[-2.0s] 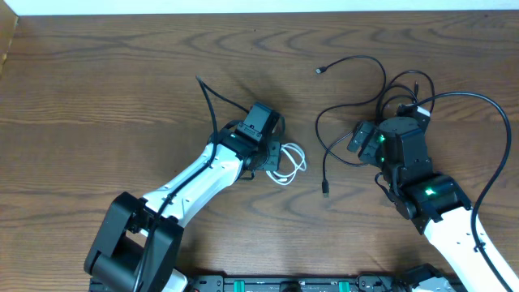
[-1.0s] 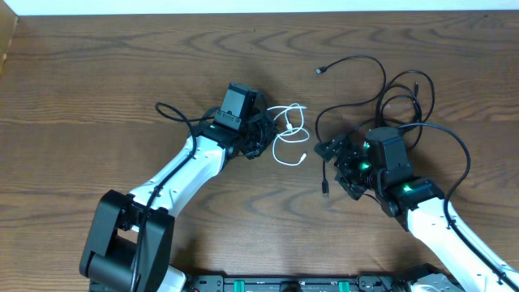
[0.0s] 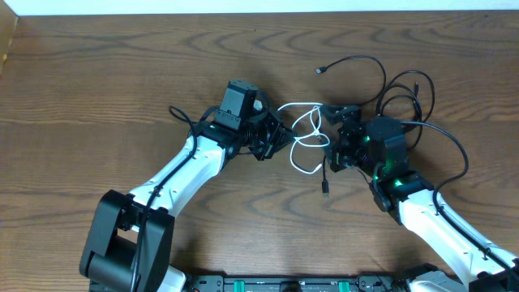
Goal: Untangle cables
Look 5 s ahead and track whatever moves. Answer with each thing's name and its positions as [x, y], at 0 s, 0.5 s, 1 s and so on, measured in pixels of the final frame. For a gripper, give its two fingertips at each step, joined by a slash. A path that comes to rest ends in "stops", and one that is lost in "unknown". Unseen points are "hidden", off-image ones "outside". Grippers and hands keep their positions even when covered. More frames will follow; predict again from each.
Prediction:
white cable: [307, 133] [310, 133] [311, 142] [312, 136] [356, 134] [428, 135] [500, 136] [511, 154] [509, 169] hidden [511, 165]
robot's left gripper: [296, 136]/[296, 135] [297, 137]/[297, 136] [296, 136]/[297, 135] [294, 137]/[298, 133] [280, 150]/[291, 142] [263, 149]/[283, 136] [260, 151]/[286, 133] stops
robot's right gripper: [323, 106]/[322, 140] [325, 99]/[322, 132] [319, 134]/[321, 144] [323, 140]/[323, 140] [336, 127]/[336, 127] [425, 100]/[425, 100] outside outside outside [487, 92]/[502, 119] [425, 103]/[454, 125]

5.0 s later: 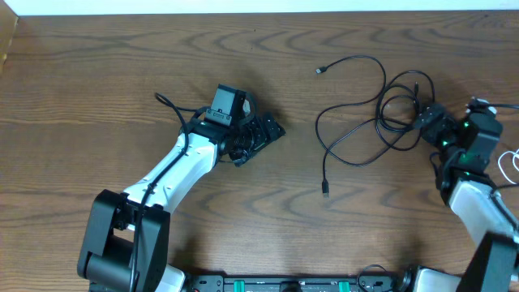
black cable bundle: [381, 115] [359, 123] [336, 130] [319, 142] [315, 148] [316, 148] [315, 148] [312, 146] [305, 153] [300, 159] [302, 159]
robot's left gripper: [257, 151]/[284, 132] [257, 151]/[284, 132] [257, 151]/[284, 132] [256, 144]/[284, 125] [251, 140]/[280, 122] [250, 139]/[278, 121] [250, 139]/[278, 121] [250, 139]/[278, 121] [250, 139]/[278, 121] [251, 137]/[279, 119] [247, 135]/[276, 117]
robot's right gripper: [425, 103]/[454, 125] [409, 111]/[439, 129] [377, 121]/[377, 121] [331, 144]/[331, 144] [334, 125]/[353, 123] [331, 133]/[348, 132] [336, 133]/[348, 133] [336, 132]/[336, 132] [320, 138]/[320, 138] [316, 146]/[316, 146] [315, 148]/[316, 148]

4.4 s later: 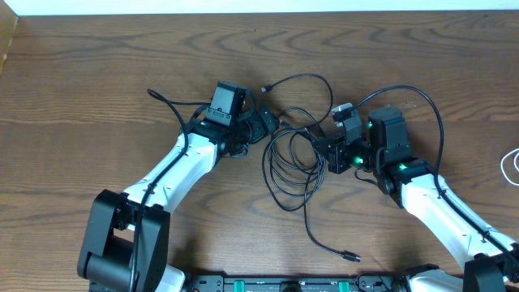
black cable bundle: [299, 159] [302, 159] [304, 158] [307, 158] [308, 158] [309, 159] [309, 159] [304, 156] [292, 149] [300, 152] [298, 147]
robot's left gripper: [250, 139]/[278, 121] [248, 132]/[277, 115] [261, 141]/[283, 134] [265, 128]/[292, 132] [260, 134]/[285, 141] [267, 128]/[293, 138] [281, 143]/[300, 152] [281, 140]/[282, 141] [263, 137]/[265, 137] [280, 143]/[281, 143] [279, 143]/[281, 143]
robot's right gripper: [315, 144]/[315, 144] [317, 150]/[317, 150] [321, 145]/[322, 144] [323, 151]/[333, 149] [328, 157]/[350, 155] [331, 158]/[355, 157] [334, 156]/[359, 157] [335, 159]/[361, 159] [333, 152]/[356, 156] [319, 139]/[337, 142] [304, 160]/[308, 160]

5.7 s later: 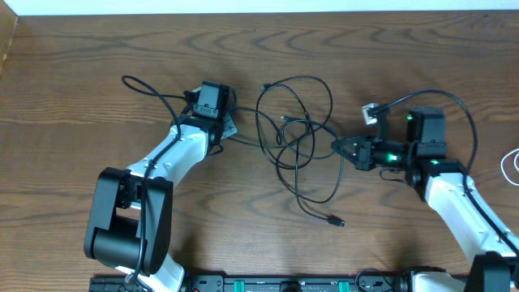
black cable bundle: [295, 142] [299, 147] [304, 154] [304, 155] [304, 156] [304, 154] [302, 150] [297, 144] [297, 142] [303, 147] [307, 149]
robot's left gripper: [217, 126]/[218, 126] [217, 133]/[218, 133] [179, 149]/[182, 147] [228, 128]/[245, 118] [278, 117]/[294, 119] [297, 134]/[305, 136] [279, 124]/[281, 124] [256, 118]/[257, 117] [293, 125]/[294, 126] [314, 139]/[314, 139] [316, 149]/[316, 149]
robot's right gripper: [333, 145]/[333, 145] [359, 164]/[359, 164] [397, 153]/[397, 153] [358, 142]/[358, 142] [351, 149]/[351, 149] [350, 145]/[350, 145] [335, 153]/[335, 153] [345, 143]/[345, 143] [344, 140]/[350, 138] [326, 143]/[346, 139] [329, 131]/[347, 126]

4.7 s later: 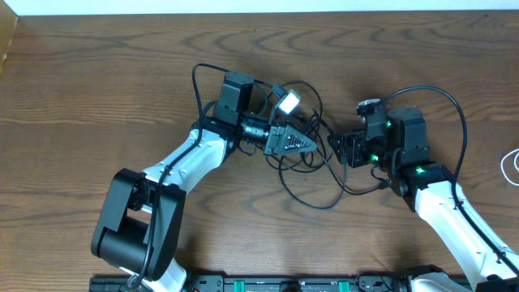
black cable bundle: [308, 148] [307, 149] [303, 149] [298, 148] [295, 148] [297, 147] [295, 141] [288, 146] [286, 146] [284, 146] [281, 146]
robot's left gripper: [316, 146]/[316, 147] [316, 149]/[316, 150] [317, 144]/[317, 144] [297, 107]/[298, 107] [291, 101]/[297, 100] [299, 112]/[305, 112] [300, 88]/[305, 87] [297, 93]/[303, 91] [294, 126]/[301, 126] [269, 125]/[271, 124] [254, 128]/[256, 127]
robot's right gripper: [329, 137]/[351, 132] [327, 133]/[341, 129] [321, 137]/[321, 137] [315, 167]/[315, 167] [304, 171]/[304, 171] [306, 166]/[306, 166] [299, 175]/[299, 175] [286, 175]/[286, 175] [291, 165]/[292, 165] [308, 169]/[317, 166] [311, 149]/[324, 148]

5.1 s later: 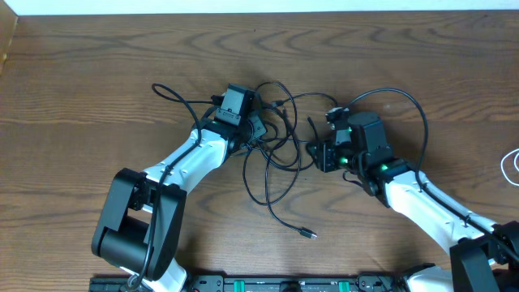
black cable bundle: [281, 146] [286, 152] [286, 152] [286, 152] [286, 152] [287, 152] [288, 151] [281, 149] [283, 150] [289, 153] [293, 154]
robot's left gripper: [255, 128]/[257, 128] [280, 138]/[282, 137] [286, 136]/[287, 135] [286, 136]/[287, 135] [286, 136]/[287, 135] [287, 136]/[288, 136] [282, 134]/[283, 134] [262, 126]/[263, 125] [265, 137]/[267, 136] [294, 133]/[295, 132] [305, 140]/[307, 141]
robot's right gripper: [306, 146]/[319, 144] [307, 140]/[317, 136] [306, 150]/[315, 147] [303, 154]/[309, 151] [304, 154]/[308, 152] [306, 156]/[309, 155] [308, 157]/[308, 157] [290, 169]/[290, 169] [294, 157]/[299, 153] [307, 157]/[315, 153] [316, 146]/[328, 143]

